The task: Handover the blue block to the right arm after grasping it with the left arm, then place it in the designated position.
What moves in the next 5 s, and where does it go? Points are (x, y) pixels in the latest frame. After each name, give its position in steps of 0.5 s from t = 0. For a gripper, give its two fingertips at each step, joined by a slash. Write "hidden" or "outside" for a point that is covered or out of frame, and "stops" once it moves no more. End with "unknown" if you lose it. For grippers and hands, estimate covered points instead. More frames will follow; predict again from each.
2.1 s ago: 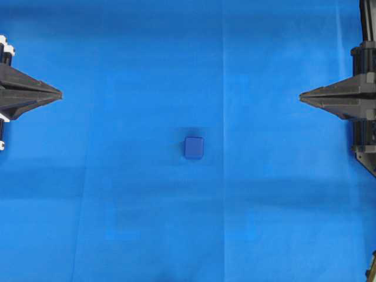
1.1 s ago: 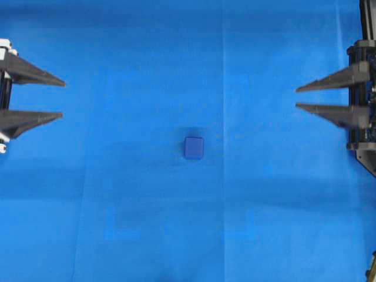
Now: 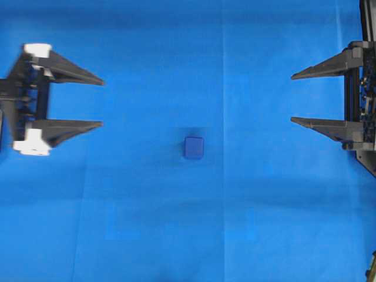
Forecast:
left gripper: (104, 83)/(103, 124) (181, 88)/(181, 128) (214, 94)/(214, 133) (209, 101)/(208, 140) (202, 105)/(201, 145) (200, 106)/(200, 145) (200, 106)/(200, 145) (201, 107)/(201, 146) (200, 114)/(200, 152) (198, 127)/(197, 161) (195, 133)/(194, 164)
right gripper: (291, 78)/(291, 119) (289, 78)/(289, 119) (288, 78)/(288, 119) (287, 78)/(287, 120) (286, 79)/(286, 120) (286, 79)/(286, 120) (286, 79)/(286, 120) (286, 79)/(285, 120) (284, 79)/(283, 120) (281, 78)/(280, 119) (280, 77)/(278, 117)

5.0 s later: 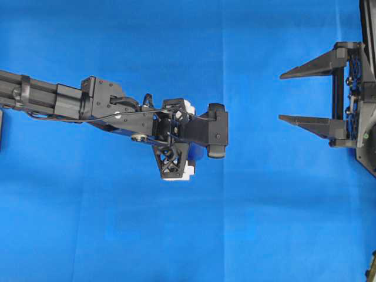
blue block: (194, 147) (194, 147) (194, 147) (198, 139) (201, 131) (202, 129) (202, 129) (201, 127) (194, 118) (183, 110) (178, 108)
left gripper: (195, 133)/(194, 164) (195, 137)/(194, 159) (194, 137)/(194, 157) (198, 128)/(198, 151) (201, 117)/(201, 144) (202, 115)/(202, 142) (202, 115)/(201, 142) (202, 113)/(202, 141) (196, 102)/(200, 134) (184, 93)/(189, 128) (179, 92)/(185, 126)

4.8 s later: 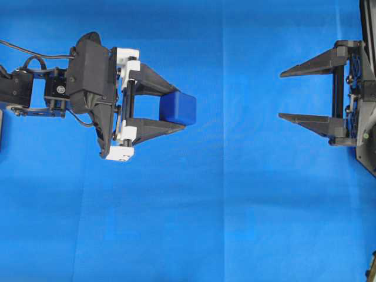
right gripper: (280, 75)/(278, 115) (280, 76)/(278, 117) (282, 78)/(278, 114) (284, 97)/(278, 118) (286, 106)/(278, 121) (286, 107)/(278, 121) (285, 107)/(277, 121) (278, 107)/(272, 121) (229, 106)/(230, 121) (178, 106)/(188, 121) (160, 106)/(174, 121)

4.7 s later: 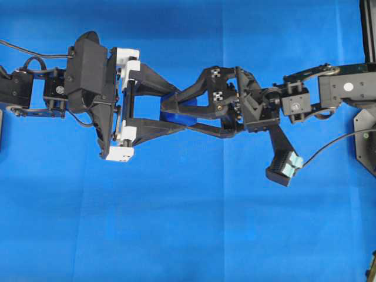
blue block: (179, 109) (178, 109) (178, 110) (178, 110) (178, 110) (207, 108) (247, 103) (250, 104) (250, 105) (251, 101) (251, 100)
left gripper: (180, 92)/(186, 127) (179, 92)/(186, 127) (179, 92)/(186, 128) (180, 92)/(186, 129) (183, 91)/(186, 133) (183, 93)/(182, 133) stops
right gripper: (161, 106)/(175, 122) (160, 105)/(174, 120) (159, 104)/(173, 119) (159, 104)/(173, 119) (159, 102)/(173, 118) (189, 97)/(202, 116) (229, 90)/(239, 112) (233, 89)/(242, 113) (234, 86)/(239, 121) (236, 84)/(238, 123) (237, 82)/(239, 121)

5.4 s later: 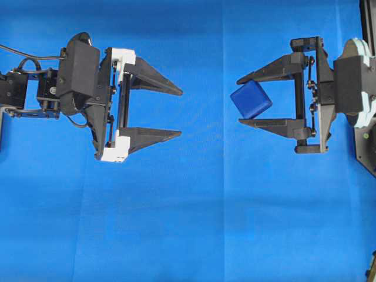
blue block: (251, 100) (251, 100) (252, 99) (257, 101) (260, 106) (256, 108) (229, 126) (205, 140) (189, 146) (184, 147) (191, 147)
right gripper: (237, 82)/(239, 121) (237, 82)/(239, 121) (238, 81)/(239, 119) (244, 84)/(245, 121) (248, 90)/(248, 125) (245, 93)/(245, 127) (219, 111)/(220, 143) (197, 126)/(199, 156) (182, 133)/(184, 161) (177, 134)/(178, 162) (178, 132)/(179, 162)

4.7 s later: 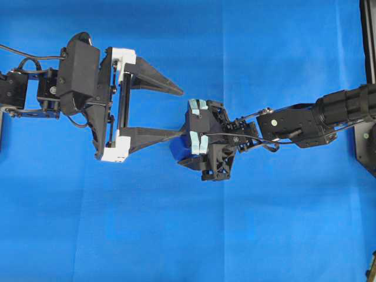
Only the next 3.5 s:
blue block: (183, 147) (197, 147) stops
right gripper: (177, 133)/(177, 163) (179, 130)/(180, 162) (186, 118)/(186, 153) (210, 94)/(208, 134) (225, 87)/(224, 129) (237, 86)/(238, 128) (242, 86)/(244, 129) (242, 87)/(244, 129)

